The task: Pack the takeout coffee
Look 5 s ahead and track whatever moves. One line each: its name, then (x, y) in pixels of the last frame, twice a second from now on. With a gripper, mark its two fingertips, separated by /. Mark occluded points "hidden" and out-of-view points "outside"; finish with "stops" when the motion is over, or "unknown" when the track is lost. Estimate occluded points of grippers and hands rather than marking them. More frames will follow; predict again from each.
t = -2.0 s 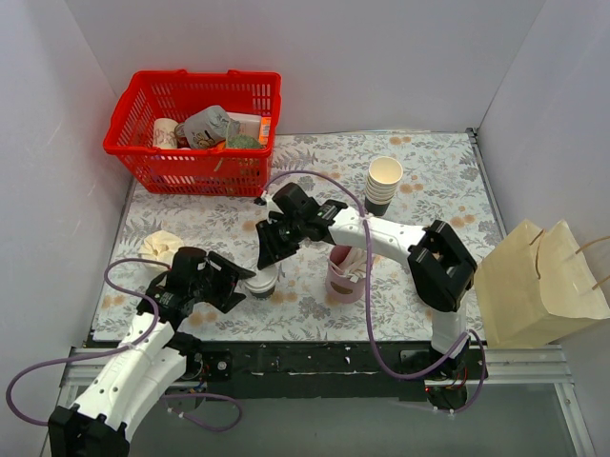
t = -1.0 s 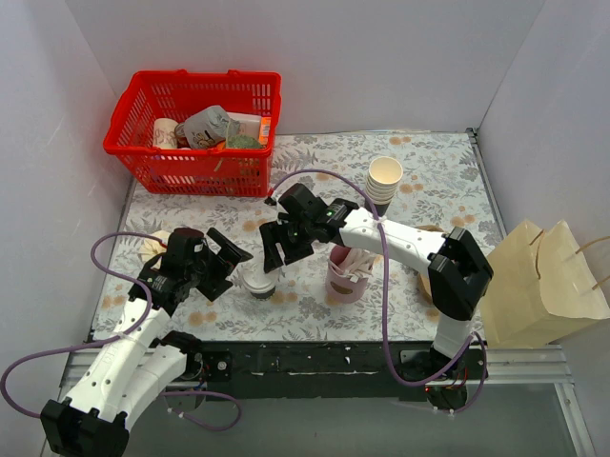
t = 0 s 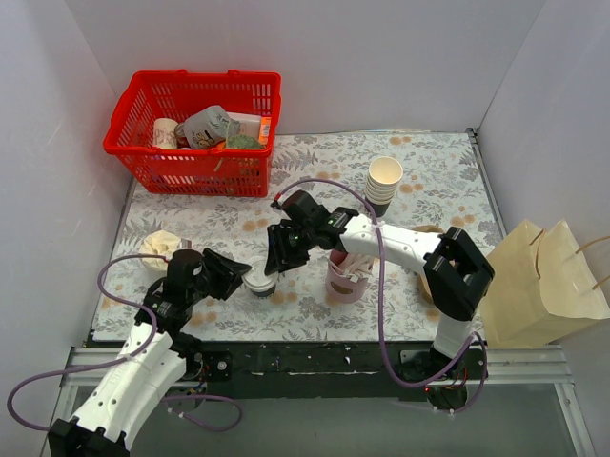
black coffee cup with white lid: (260, 281) (263, 275) (262, 271) (260, 268) (257, 265) (257, 265) (256, 265) (256, 264) (258, 262) (263, 266) (263, 259)
robot's left gripper: (244, 279)/(249, 269) (249, 281)/(252, 272) (240, 298)/(257, 271) (234, 292)/(254, 266) (229, 282)/(250, 256) (225, 272)/(247, 247) (225, 266)/(244, 244) (234, 266)/(244, 251) (242, 268)/(247, 258) (248, 276)/(253, 264) (237, 288)/(255, 261)
robot's right gripper: (266, 272)/(276, 271) (269, 267)/(277, 266) (259, 263)/(265, 259) (254, 261)/(260, 253) (258, 250)/(273, 240) (262, 250)/(280, 242) (262, 255)/(282, 252) (260, 256)/(281, 251) (265, 251)/(278, 248) (266, 251)/(276, 246) (265, 243)/(283, 236)

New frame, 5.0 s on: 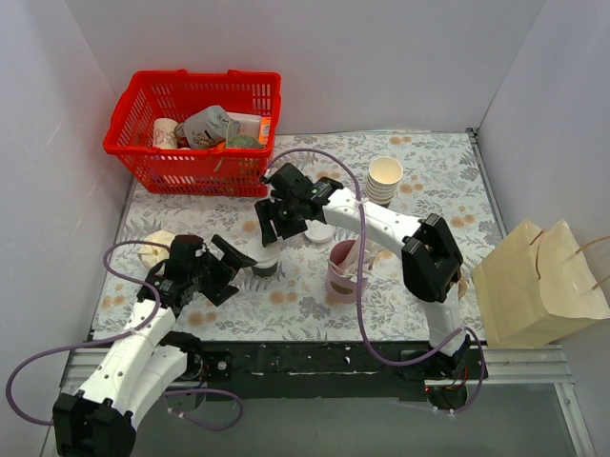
black coffee cup with white lid: (263, 259) (260, 259) (259, 259) (259, 260) (258, 260) (257, 259) (257, 263) (256, 268) stops
robot's left gripper: (238, 288)/(255, 261) (229, 272)/(249, 245) (233, 258)/(254, 234) (235, 266)/(253, 243) (239, 268)/(255, 248) (244, 264)/(254, 249) (244, 276)/(255, 257) (243, 288)/(258, 263) (237, 282)/(254, 255) (238, 278)/(254, 254) (237, 277)/(253, 254)
robot's right gripper: (265, 243)/(283, 237) (261, 234)/(282, 229) (261, 262)/(280, 263) (261, 254)/(278, 257) (263, 260)/(275, 263) (265, 259)/(274, 261) (268, 246)/(277, 246) (256, 246)/(271, 242) (251, 241)/(273, 236) (255, 253)/(274, 253) (255, 256)/(274, 257)

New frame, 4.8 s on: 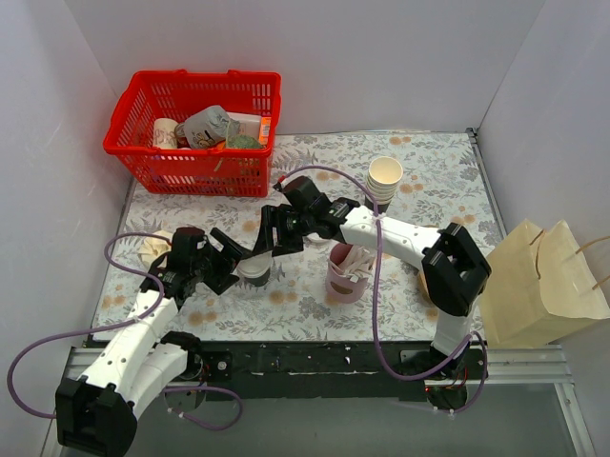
robot's right gripper: (253, 252)/(272, 253) (256, 256)/(274, 258) (256, 256)/(271, 257) (258, 259)/(268, 261) (259, 257)/(266, 259) (261, 256)/(266, 259) (264, 256)/(269, 258) (262, 254)/(269, 255) (260, 255)/(274, 256) (273, 246)/(284, 245) (274, 256)/(283, 255)

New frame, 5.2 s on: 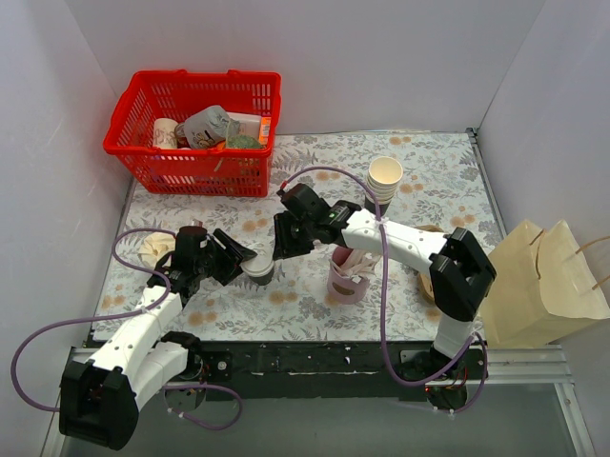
black coffee cup with white lid: (258, 267) (256, 265) (254, 265) (254, 265) (254, 265) (253, 265) (267, 299) (269, 334) (265, 346) stops
robot's left gripper: (244, 269)/(254, 255) (244, 269)/(254, 255) (243, 268)/(252, 254) (243, 267)/(252, 254) (243, 267)/(253, 254) (242, 267)/(251, 255) (248, 282)/(256, 271) (246, 296)/(258, 279) (233, 286)/(256, 265) (235, 332)/(261, 318) (240, 333)/(260, 325)
robot's right gripper: (274, 257)/(283, 256) (272, 257)/(279, 257) (272, 259)/(277, 258) (269, 257)/(273, 256) (268, 259)/(272, 258) (266, 260)/(266, 260) (260, 265)/(260, 265) (264, 268)/(265, 269) (253, 258)/(270, 241) (265, 266)/(278, 243) (269, 268)/(282, 246)

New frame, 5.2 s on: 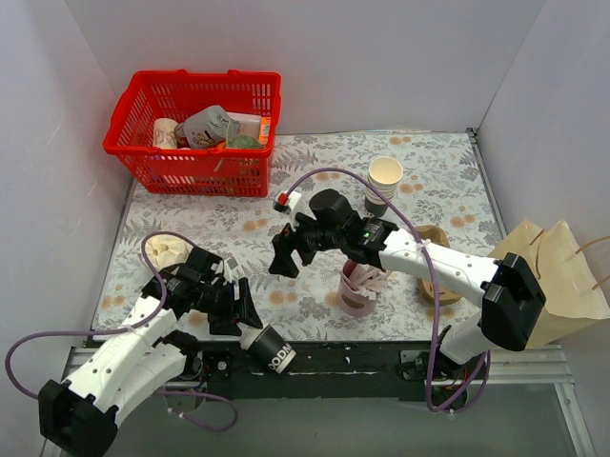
black coffee cup with white lid: (267, 347) (273, 348) (274, 347) (276, 345) (286, 338) (286, 340) (283, 346) (280, 353) stops
robot's left gripper: (242, 333)/(262, 326) (249, 330)/(264, 324) (237, 329)/(269, 313) (240, 337)/(271, 318) (265, 326)/(290, 303) (258, 262)/(280, 237) (241, 308)/(266, 286) (246, 329)/(271, 309) (254, 334)/(277, 322) (255, 333)/(275, 324) (255, 336)/(272, 329)
robot's right gripper: (269, 269)/(283, 247) (275, 270)/(289, 250) (275, 283)/(288, 259) (273, 287)/(286, 261) (274, 282)/(289, 257) (282, 261)/(301, 237) (287, 266)/(307, 245) (290, 262)/(312, 245) (292, 261)/(313, 244) stops

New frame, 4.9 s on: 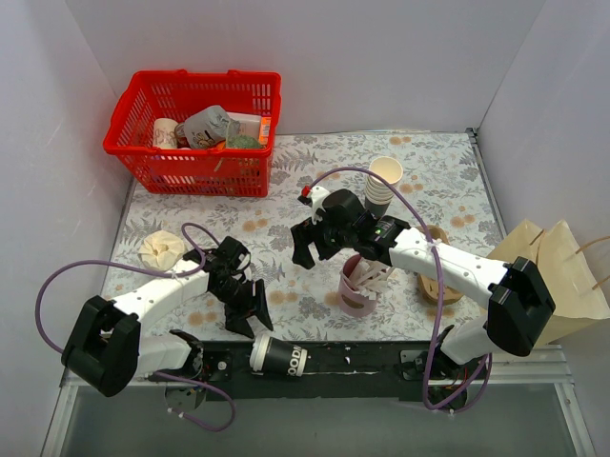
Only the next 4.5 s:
black coffee cup with white lid: (278, 357) (278, 357) (277, 357) (279, 349) (278, 309) (250, 264) (229, 249) (223, 245) (225, 244) (230, 242)
robot's left gripper: (255, 336)/(272, 329) (256, 339)/(270, 333) (259, 339)/(268, 335) (260, 338)/(267, 335) (264, 290)/(271, 287) (234, 241)/(242, 239) (213, 230)/(221, 229) (214, 222)/(221, 222) (218, 223)/(225, 223) (222, 223)/(237, 224)
robot's right gripper: (294, 258)/(315, 243) (294, 259)/(315, 244) (294, 260)/(316, 245) (295, 259)/(316, 244) (296, 253)/(319, 238) (297, 237)/(321, 222) (309, 237)/(333, 222) (319, 240)/(345, 226) (323, 239)/(348, 226) (327, 238)/(353, 225)

